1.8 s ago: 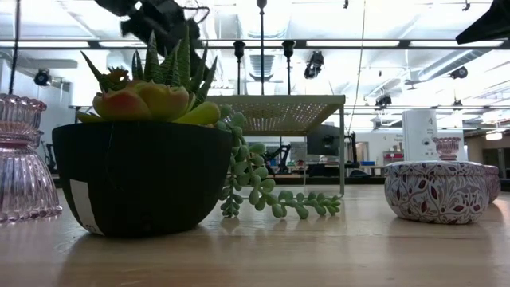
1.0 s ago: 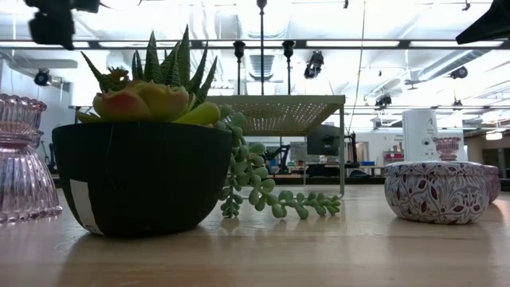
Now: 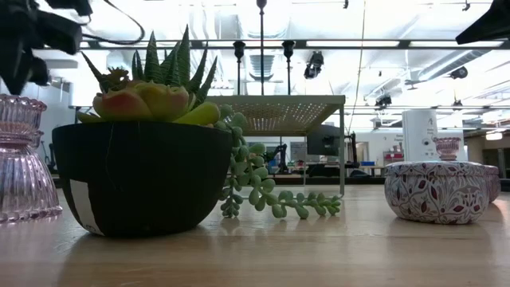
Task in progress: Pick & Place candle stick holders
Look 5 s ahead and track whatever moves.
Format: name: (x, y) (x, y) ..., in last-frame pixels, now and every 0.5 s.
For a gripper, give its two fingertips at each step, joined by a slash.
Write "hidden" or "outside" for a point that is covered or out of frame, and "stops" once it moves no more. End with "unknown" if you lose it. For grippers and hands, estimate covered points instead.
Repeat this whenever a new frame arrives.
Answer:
pink glass candlestick holder: (24, 165) (31, 161) (39, 158) (70, 134) (131, 98) (181, 86) (221, 78) (223, 81) (224, 86) (226, 91) (226, 93)
robot's left gripper: (17, 99)/(11, 84) (35, 135)/(32, 129) (33, 148)/(35, 143) (60, 134)/(62, 133) (132, 76)/(135, 75) (185, 56)/(187, 55) (215, 66)/(217, 64) (215, 69)/(217, 68) (215, 73)/(217, 72) (218, 81)/(221, 80) (217, 82)/(221, 81)

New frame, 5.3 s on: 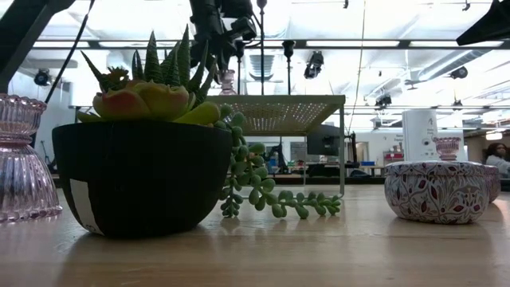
robot's left gripper: (217, 83)/(221, 81) (217, 83)/(222, 80) (214, 84)/(225, 79) (222, 67)/(233, 61) (202, 33)/(211, 27) (181, 40)/(185, 35) (182, 53)/(179, 47) (201, 75)/(198, 72) (210, 83)/(206, 81) (209, 83)/(209, 80) (215, 86)/(218, 81)

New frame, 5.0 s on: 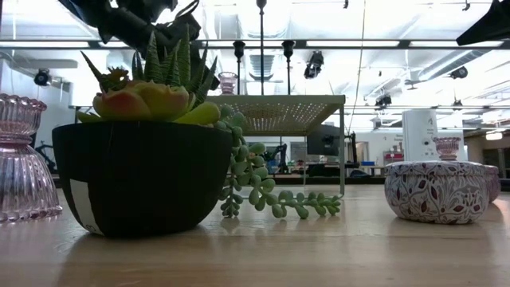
pink glass candlestick holder: (228, 97) (228, 97) (230, 96) (232, 95) (235, 93) (237, 87) (245, 90) (252, 96) (257, 98) stops
robot's left gripper: (215, 86)/(218, 81) (216, 84)/(220, 77) (225, 90)/(230, 83) (237, 91)/(241, 86) (240, 88)/(244, 83) (241, 83)/(245, 79) (251, 81)/(255, 77) (257, 87)/(261, 84) (264, 92)/(268, 89) stops

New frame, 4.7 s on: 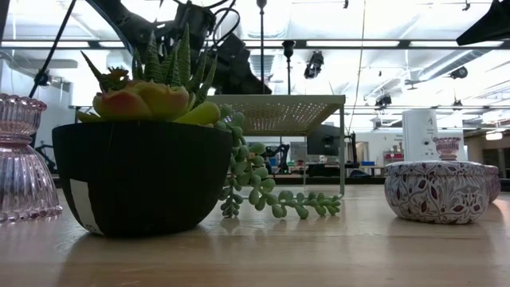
robot's left gripper: (265, 92)/(269, 88) (265, 91)/(269, 87) (265, 91)/(269, 87) (265, 89)/(270, 85) (264, 88)/(272, 81) (261, 77)/(270, 67) (238, 57)/(244, 45) (156, 27)/(139, 3) (50, 37)/outside (5, 92)/outside (35, 119)/outside

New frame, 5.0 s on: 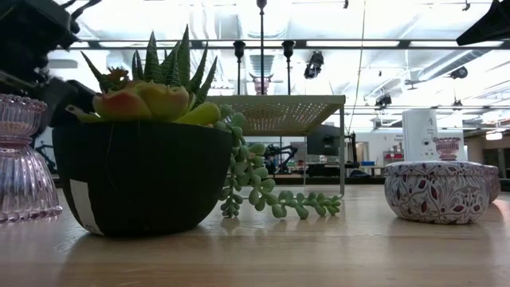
pink glass candlestick holder: (14, 159) (15, 159) (18, 156) (21, 130) (141, 53) (199, 62) (224, 80) (227, 92) stops
robot's left gripper: (35, 119)/outside (50, 130)/outside (43, 134)/outside (56, 109)/(5, 94) (167, 44)/(158, 33) (222, 65)/(225, 59) (235, 84)/(241, 79) (238, 92)/(244, 88) (238, 93)/(244, 89) (239, 93)/(245, 88) (238, 94)/(247, 86)

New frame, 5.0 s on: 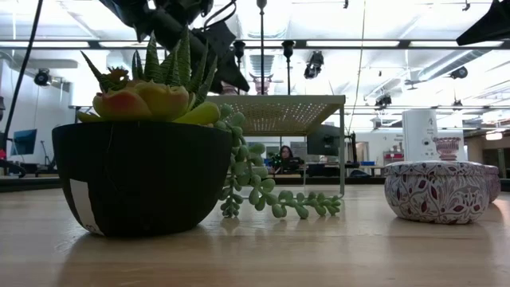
robot's left gripper: (238, 94)/(247, 86) (232, 89)/(242, 77) (176, 57)/(180, 36) (142, 63)/(145, 40) (133, 100)/(140, 81) (131, 102)/(140, 83) (151, 75)/(152, 65) (148, 72)/(147, 64) stops
robot's right gripper: (457, 42)/(458, 43) (457, 42)/(458, 43) (457, 42)/(458, 43) (458, 43)/(458, 44) (460, 45)/(461, 46) (458, 46)/(459, 46) (431, 32)/(432, 33) (413, 45)/(413, 47) (448, 25)/(447, 27) outside outside

